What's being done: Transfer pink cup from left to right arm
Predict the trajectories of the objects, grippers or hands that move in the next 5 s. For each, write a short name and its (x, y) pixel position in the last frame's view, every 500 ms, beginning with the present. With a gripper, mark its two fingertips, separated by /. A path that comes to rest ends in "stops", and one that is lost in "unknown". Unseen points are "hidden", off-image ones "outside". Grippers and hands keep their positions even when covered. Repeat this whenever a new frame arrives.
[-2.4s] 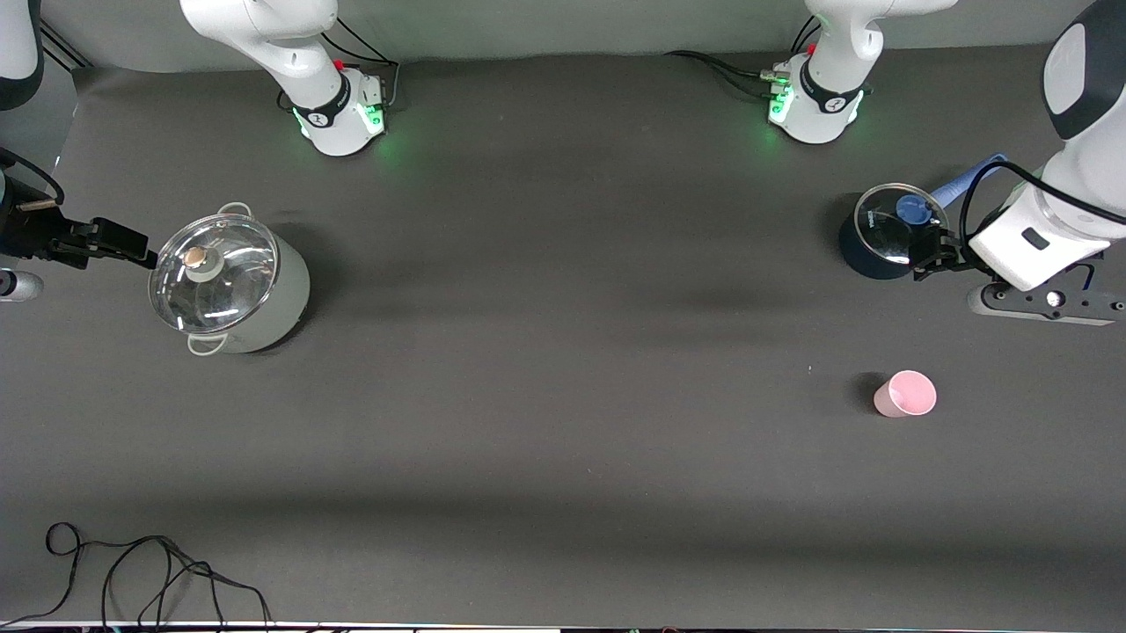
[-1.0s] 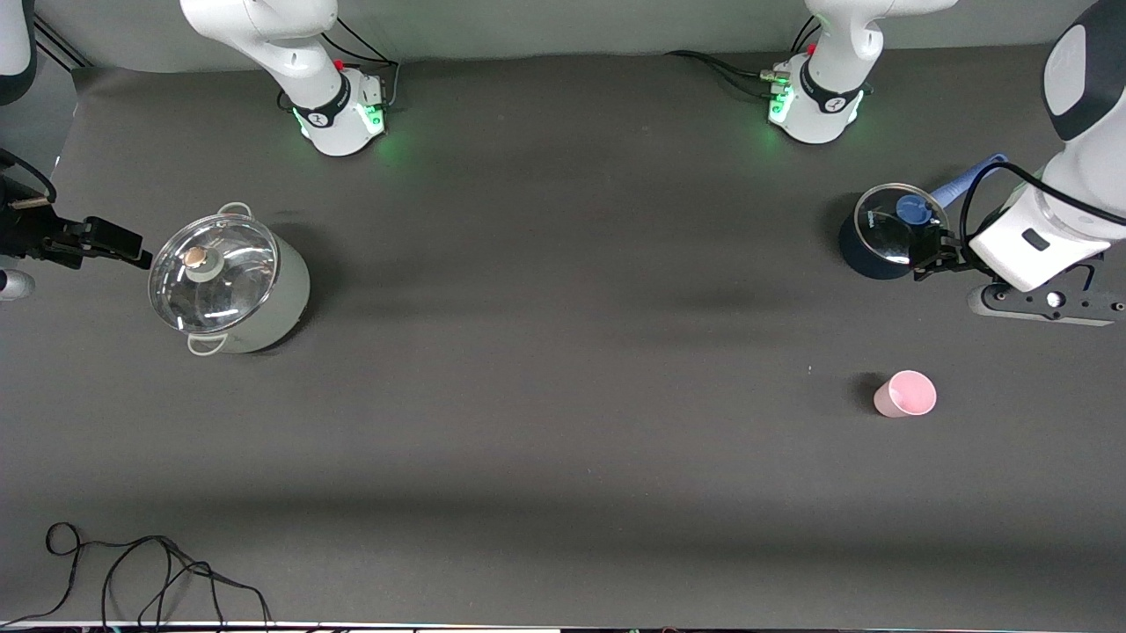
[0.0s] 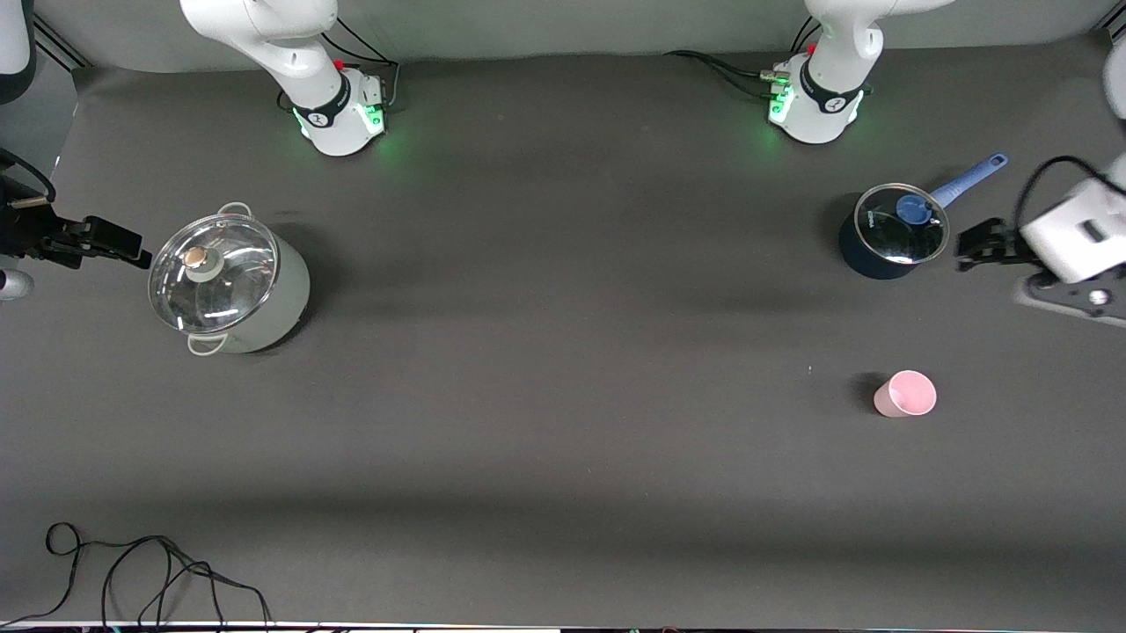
pink cup: (906, 394) (906, 394) (906, 394) (906, 394) (906, 394) (906, 394) (906, 394) (906, 394) (906, 394) (896, 400) (830, 417)
robot's left gripper: (964, 266)/(1040, 283) (1074, 270)/outside (1111, 307)/outside (1059, 360)/(1092, 414) (992, 379)/(1019, 429) (944, 361)/(960, 409) (923, 363)/(939, 410) (908, 371)/(925, 417) (888, 377)/(904, 423) (869, 388)/(882, 426) (825, 397)/(833, 430)

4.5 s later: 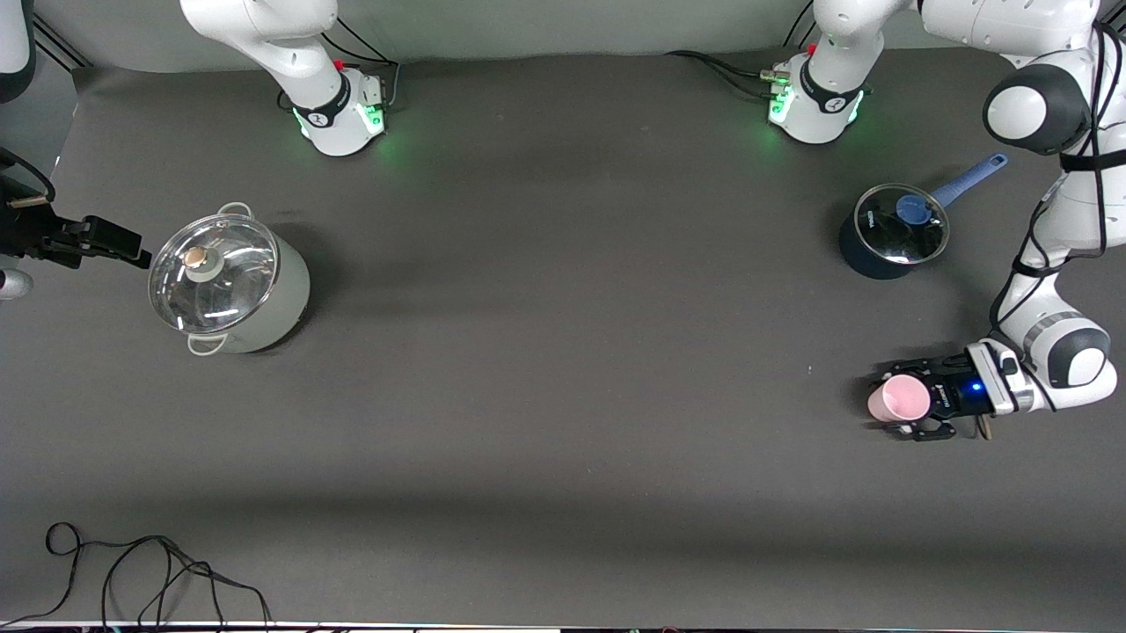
pink cup: (899, 399) (834, 416) (739, 438) (603, 447) (478, 409) (407, 344) (388, 318) stops
robot's left gripper: (871, 387)/(884, 426) (830, 396)/(838, 430) (718, 436)/(728, 472) (569, 444)/(582, 482) (448, 405)/(468, 444) (385, 346)/(407, 385) (361, 318)/(386, 359) stops
robot's right gripper: (82, 262)/(146, 262) (82, 262)/(146, 262) (74, 259)/(138, 262) (54, 216)/(102, 250) (96, 198)/(133, 239) (121, 196)/(161, 235) (177, 212)/(216, 254) (257, 238)/(298, 284) (316, 256)/(362, 300) (343, 262)/(391, 304) (348, 274)/(395, 317)

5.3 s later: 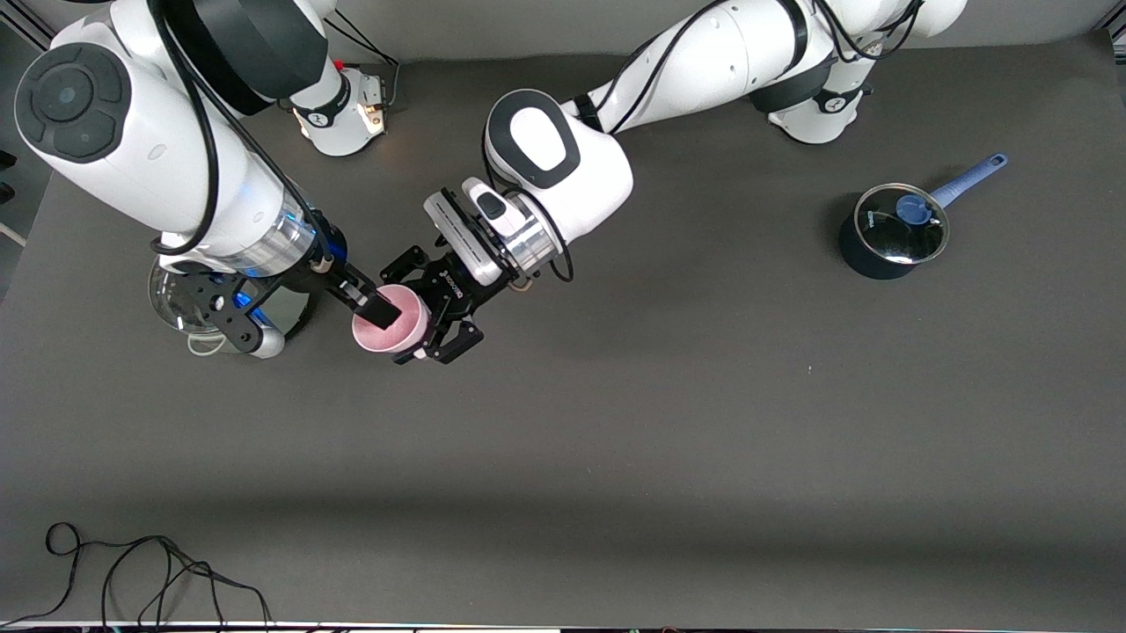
pink cup: (389, 318) (387, 315) (393, 318) (385, 336) (263, 359) (118, 384) (71, 401) (150, 422) (199, 436) (211, 441) (222, 445)
robot's left gripper: (365, 324)/(391, 364) (362, 319)/(388, 360) (367, 322)/(397, 366) (374, 328)/(410, 380) (472, 411)/(507, 473) (625, 383)/(637, 454) (874, 326)/(872, 391) (989, 304)/(997, 372) (1040, 319)/(1094, 377) (998, 319)/(1065, 347) (918, 286)/(983, 303)
robot's right gripper: (351, 277)/(393, 316) (372, 296)/(381, 303) (378, 303)/(380, 304) (375, 315)/(376, 316) (190, 369)/(191, 370) (56, 380)/(58, 381) (42, 401)/(44, 401) (127, 428)/(129, 428) (190, 442)/(192, 442) (202, 448)/(203, 448) (196, 451)/(209, 449)

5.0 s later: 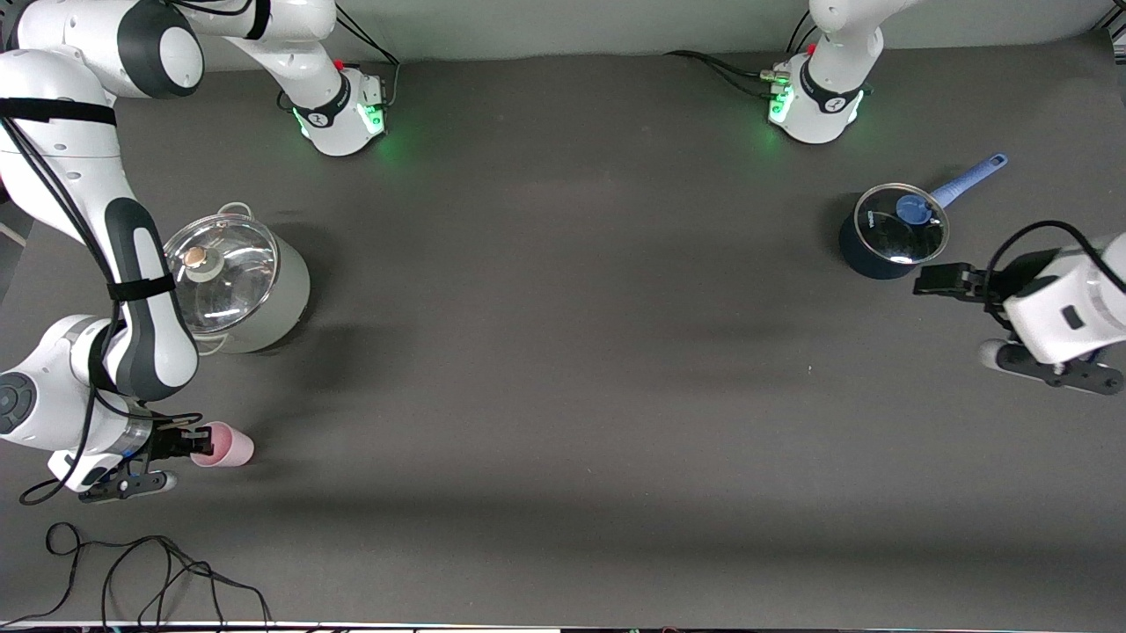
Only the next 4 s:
robot's left gripper: (919, 287)/(985, 304) (923, 282)/(989, 297) (945, 283)/(1018, 289) (963, 294)/(1043, 297) (952, 302)/(1028, 308) (939, 310)/(1014, 318) (936, 304)/(1011, 312) (933, 299)/(1006, 308) (933, 292)/(1007, 302)
robot's right gripper: (197, 451)/(209, 449) (170, 452)/(215, 444) (125, 433)/(180, 420) (65, 352)/(131, 338) (68, 299)/(136, 295) (83, 296)/(149, 296) (71, 296)/(138, 296) stops

